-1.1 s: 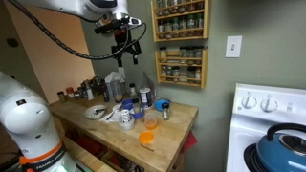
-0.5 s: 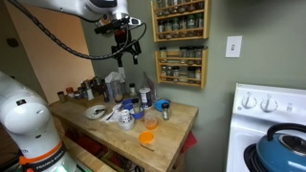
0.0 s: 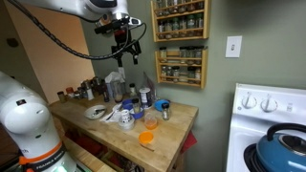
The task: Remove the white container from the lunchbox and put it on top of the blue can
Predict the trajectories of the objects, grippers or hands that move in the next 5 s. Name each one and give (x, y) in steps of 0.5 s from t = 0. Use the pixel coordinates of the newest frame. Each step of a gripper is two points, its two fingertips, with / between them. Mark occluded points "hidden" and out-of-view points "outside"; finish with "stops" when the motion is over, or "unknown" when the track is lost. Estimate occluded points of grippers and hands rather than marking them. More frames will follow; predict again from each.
gripper: (136, 64)/(121, 67) (136, 64)/(122, 67) (126, 75)/(116, 75) (122, 93)/(115, 93) (123, 98)/(116, 98) (122, 101)/(115, 100) (119, 112)/(112, 106) (123, 111)/(117, 105) (130, 111)/(122, 106) (132, 115)/(124, 113) (130, 116)/(125, 114)

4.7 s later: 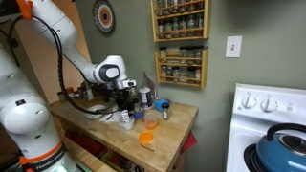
white cylindrical container: (126, 119) (125, 113) (114, 94) (117, 90) (130, 86) (136, 76) (137, 77) (139, 79) (141, 81) stops
gripper: (131, 116)/(125, 114) (129, 110)/(124, 109) (118, 89)/(113, 88) (118, 88)/(113, 87) (133, 83)/(128, 82) (139, 71)/(133, 72) (140, 73)/(134, 74) (141, 78)/(135, 79) (144, 77)/(138, 78) (147, 78)/(140, 79) (148, 71)/(138, 73)

